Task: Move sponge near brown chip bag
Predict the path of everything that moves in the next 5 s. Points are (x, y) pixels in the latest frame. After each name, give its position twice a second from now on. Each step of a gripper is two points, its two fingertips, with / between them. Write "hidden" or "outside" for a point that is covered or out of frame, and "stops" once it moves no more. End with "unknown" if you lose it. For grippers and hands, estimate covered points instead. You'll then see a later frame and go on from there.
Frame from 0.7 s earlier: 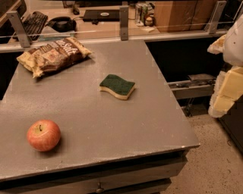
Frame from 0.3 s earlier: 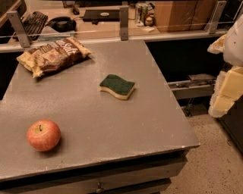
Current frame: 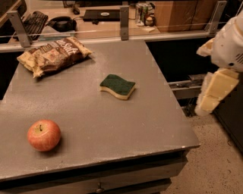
green and yellow sponge: (117, 87) (117, 87) (117, 87) (117, 87) (116, 86) (117, 83) (120, 74) (112, 71) (100, 67) (88, 64) (84, 64)
robot gripper: (200, 113)/(199, 52) (160, 111)/(164, 60) (134, 108)/(140, 67) (115, 106)/(123, 73) (110, 100)/(116, 76) (112, 91)/(117, 74) (116, 81)/(121, 64) (108, 79)/(113, 62) (97, 75)/(102, 59) (85, 71)/(90, 56) (80, 71)/(86, 56)

